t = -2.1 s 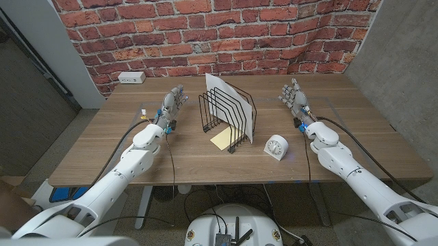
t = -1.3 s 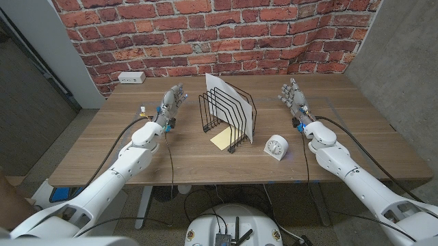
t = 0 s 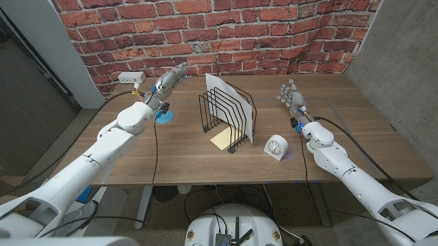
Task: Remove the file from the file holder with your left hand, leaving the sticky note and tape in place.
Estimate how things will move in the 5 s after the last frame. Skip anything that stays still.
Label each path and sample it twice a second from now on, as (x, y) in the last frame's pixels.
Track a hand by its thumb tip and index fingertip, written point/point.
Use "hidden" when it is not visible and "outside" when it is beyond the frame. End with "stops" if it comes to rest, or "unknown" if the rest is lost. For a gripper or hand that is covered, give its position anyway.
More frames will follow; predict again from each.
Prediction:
left robot hand: (186, 64)/(187, 69) (187, 58)/(188, 61) (192, 59)/(195, 53) (199, 60)/(204, 48) (208, 63)/(216, 51) (210, 70)/(223, 57) (209, 76)/(228, 62) (210, 79)/(231, 68) (210, 82)/(232, 72) (212, 85)/(233, 76) (214, 88)/(234, 79)

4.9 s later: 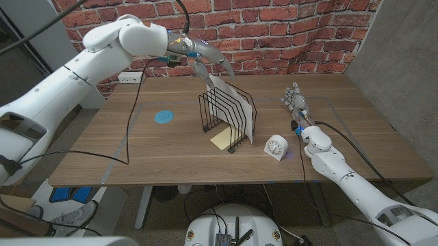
left robot hand: (213, 87)/(233, 79) (216, 90)/(235, 81) (218, 90)/(236, 83) (220, 91)/(237, 86) (222, 92)/(237, 88) (223, 91)/(237, 89) (224, 89)/(236, 89) (224, 87)/(234, 88) (225, 87)/(231, 87) stops

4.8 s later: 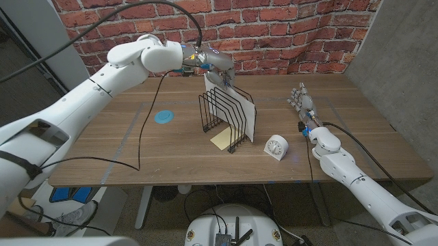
white paper sheet: (229, 107) (229, 106) (229, 104) (228, 100) (227, 97) (224, 94) (223, 88) (222, 82) (222, 77) (220, 71) (216, 65)
left robot hand: (225, 88)/(228, 87) (225, 87)/(228, 86) (225, 85)/(228, 84) (224, 82)/(227, 80) (223, 77)/(227, 76) (223, 72)/(226, 70) (222, 66)/(226, 64) (221, 59)/(224, 57) (218, 53)/(222, 51) (214, 47)/(218, 45) (208, 42)/(212, 40)

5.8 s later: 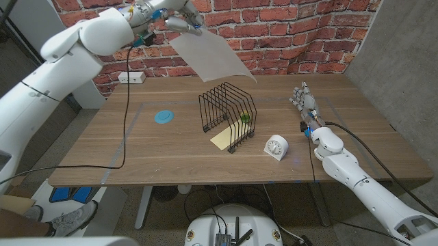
white paper sheet: (209, 56) (203, 54) (196, 51) (194, 51) (191, 49) (187, 47) (180, 50) (172, 57) (165, 62) (159, 69) (154, 78)
left robot hand: (198, 33)/(202, 31) (192, 32)/(194, 30) (181, 31)/(184, 29) (175, 32)/(177, 30) (169, 34)/(170, 31) (163, 38)/(163, 34) (155, 46)/(155, 42) (148, 55)/(147, 52) (142, 66)/(140, 64) (137, 77)/(135, 75) (134, 87)/(133, 88)

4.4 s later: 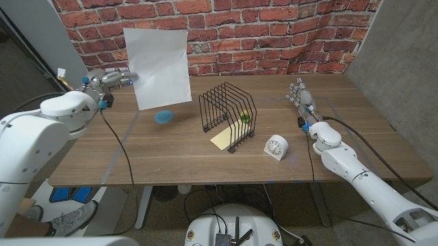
white paper sheet: (159, 68) (154, 77) (152, 86) (156, 93) (160, 98) (162, 105) (160, 111) (160, 117) (164, 120) (167, 123) (169, 125)
left robot hand: (138, 75)/(136, 74) (134, 86)/(133, 86) (134, 96)/(133, 97) (138, 101)/(137, 103) (144, 106)/(142, 108) (145, 112)/(144, 114) (144, 118)/(144, 121) (144, 123)/(144, 126) (147, 123)/(146, 127) (149, 124)/(149, 128) (150, 123)/(150, 128)

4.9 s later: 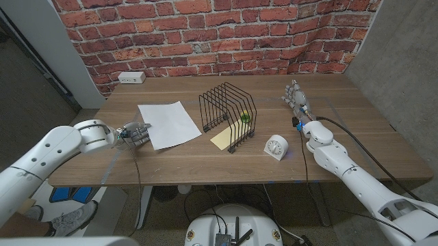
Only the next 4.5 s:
left robot hand: (151, 125)/(151, 128) (149, 119)/(150, 126) (146, 113)/(149, 124) (143, 108)/(147, 117) (141, 103)/(145, 111) (138, 98)/(143, 105) (143, 90)/(147, 97) (148, 83)/(150, 90) (156, 79)/(155, 86) (164, 77)/(160, 83)

